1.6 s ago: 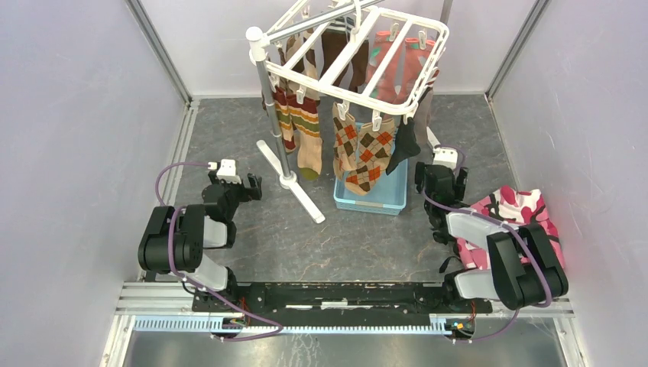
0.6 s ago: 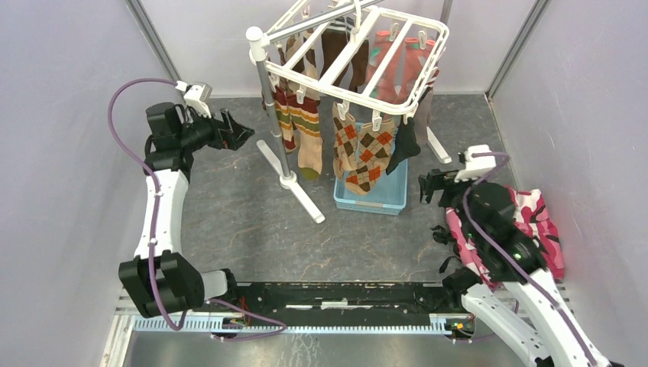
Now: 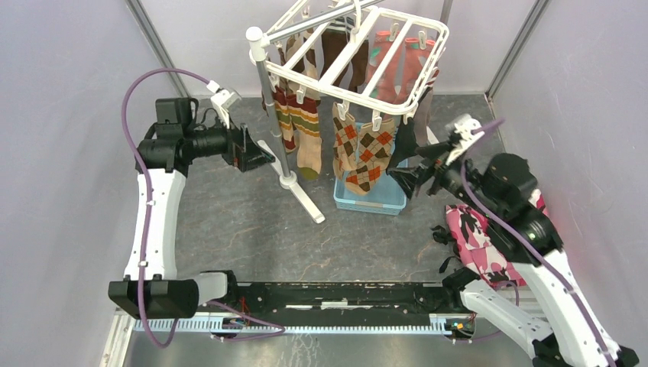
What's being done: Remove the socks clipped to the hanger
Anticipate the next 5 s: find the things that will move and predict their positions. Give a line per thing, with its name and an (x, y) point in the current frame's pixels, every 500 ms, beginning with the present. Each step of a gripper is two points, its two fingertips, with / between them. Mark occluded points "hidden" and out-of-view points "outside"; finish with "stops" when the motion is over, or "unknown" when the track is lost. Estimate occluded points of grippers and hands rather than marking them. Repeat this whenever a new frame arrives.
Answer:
argyle sock: (372, 156) (369, 157) (367, 158) (369, 159) (338, 146) stops
argyle sock: (345, 140) (344, 140) (343, 141) (345, 140) (315, 127) stops
blue plastic basket: (371, 170) (371, 170) (371, 170) (371, 170) (371, 170) (371, 172) (372, 190) (369, 207) stops
white clip hanger: (354, 53) (352, 53) (351, 53) (355, 52) (340, 47) stops
left gripper: (245, 126)/(274, 159) (273, 136)/(298, 172) (300, 144)/(320, 182) (305, 131)/(317, 162) (277, 109)/(289, 134) (259, 113)/(276, 139) (256, 134)/(282, 164) (254, 143)/(284, 172) (255, 145)/(285, 176) (261, 145)/(290, 176) (266, 145)/(294, 177)
right gripper: (389, 171)/(417, 149) (377, 169)/(400, 150) (366, 167)/(383, 151) (368, 175)/(387, 160) (374, 201)/(393, 189) (364, 209)/(376, 194) (351, 238)/(364, 222) (337, 252)/(350, 235) (325, 239)/(338, 223) (327, 225)/(339, 212) (329, 212)/(339, 202)

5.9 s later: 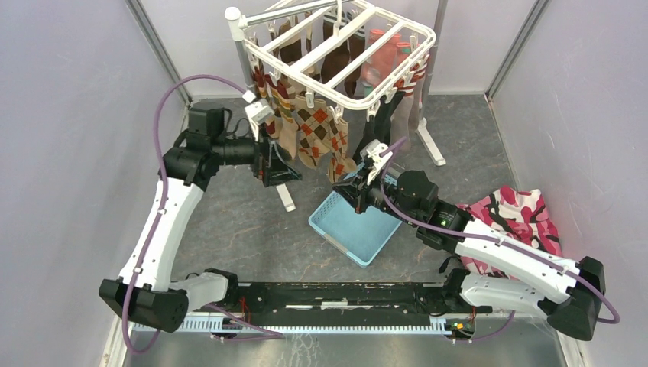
argyle sock: (340, 152) (340, 151) (336, 155) (328, 163) (325, 165) (324, 166) (324, 167) stops
left gripper: (276, 145)/(302, 177) (284, 146)/(309, 177) (294, 149)/(312, 173) (306, 154)/(314, 168) (311, 161)/(315, 168) (312, 164)/(315, 169) (313, 165)/(316, 170) stops
right gripper: (333, 188)/(339, 182) (338, 157)/(353, 148) (336, 153)/(350, 144) (329, 163)/(335, 157) (323, 167)/(328, 162) (321, 167)/(326, 162) (322, 166)/(327, 161) (322, 164)/(327, 159) stops

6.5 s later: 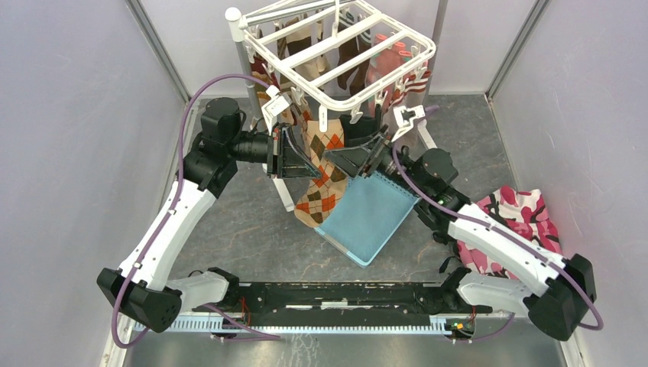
argyle sock: (324, 175) (324, 175) (325, 174) (326, 182) (329, 205) (346, 207) (363, 212) stops
argyle sock: (303, 128) (305, 128) (307, 127) (307, 128) (317, 133) (319, 135) (321, 136) (321, 138) (321, 140) stops
left gripper: (318, 171)/(320, 176) (319, 173)/(321, 178) (318, 175)/(320, 180) (321, 175)/(323, 180) (330, 183)/(331, 188) (331, 183)/(336, 202) (324, 184)/(335, 219) (324, 181)/(334, 214) (323, 178)/(333, 208) (323, 175)/(332, 203) (323, 172)/(331, 197)
right gripper: (324, 155)/(330, 149) (313, 140)/(321, 134) (318, 119)/(326, 113) (323, 116)/(330, 109) (332, 114)/(339, 108) (332, 120)/(342, 112) (332, 127)/(342, 117) (330, 125)/(340, 116) (328, 124)/(337, 115) (325, 123)/(335, 114) (323, 121)/(332, 113)

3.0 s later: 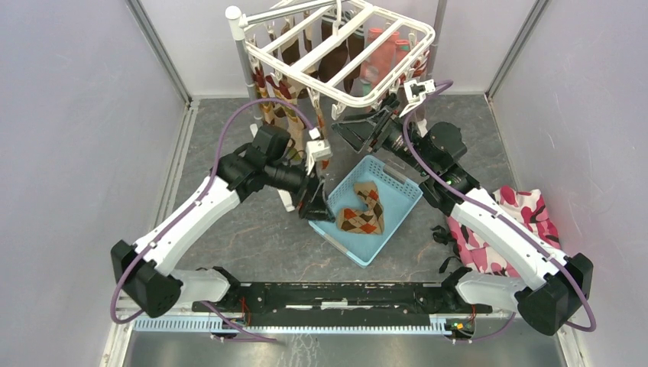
argyle sock: (321, 136) (321, 138) (321, 139) (320, 141) (320, 143) (320, 145) (320, 147) (320, 148) (320, 150) stops
left gripper: (324, 185)/(335, 220) (324, 181)/(334, 214) (323, 178)/(333, 209) (323, 175)/(332, 203) (323, 172)/(331, 198) (322, 169)/(330, 192) (322, 166)/(329, 186) (322, 163)/(327, 181) (321, 160)/(326, 175) (321, 157)/(325, 170) (321, 154)/(324, 164)
right gripper: (332, 127)/(342, 118) (330, 125)/(340, 117) (328, 124)/(337, 116) (326, 123)/(335, 115) (323, 121)/(332, 114) (321, 120)/(330, 113) (319, 119)/(327, 111) (317, 117)/(325, 110) (315, 116)/(323, 109) (312, 115)/(320, 108) (310, 113)/(318, 107)

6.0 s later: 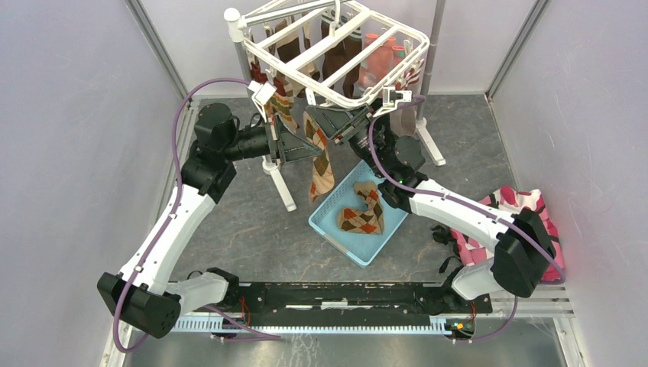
left gripper: (320, 148)/(322, 153) (320, 141)/(323, 146) (320, 133)/(324, 139) (321, 126)/(325, 132) (321, 118)/(326, 125) (321, 110)/(327, 117) (322, 103)/(328, 110) (322, 95)/(329, 103) (322, 90)/(330, 98) (322, 94)/(330, 102) (323, 98)/(329, 106)
right gripper: (306, 111)/(313, 105) (308, 119)/(314, 114) (310, 128)/(316, 123) (312, 137)/(318, 132) (314, 146)/(320, 141) (315, 155)/(321, 150) (317, 164)/(323, 159) (319, 173)/(325, 168) (321, 180)/(326, 175) stops

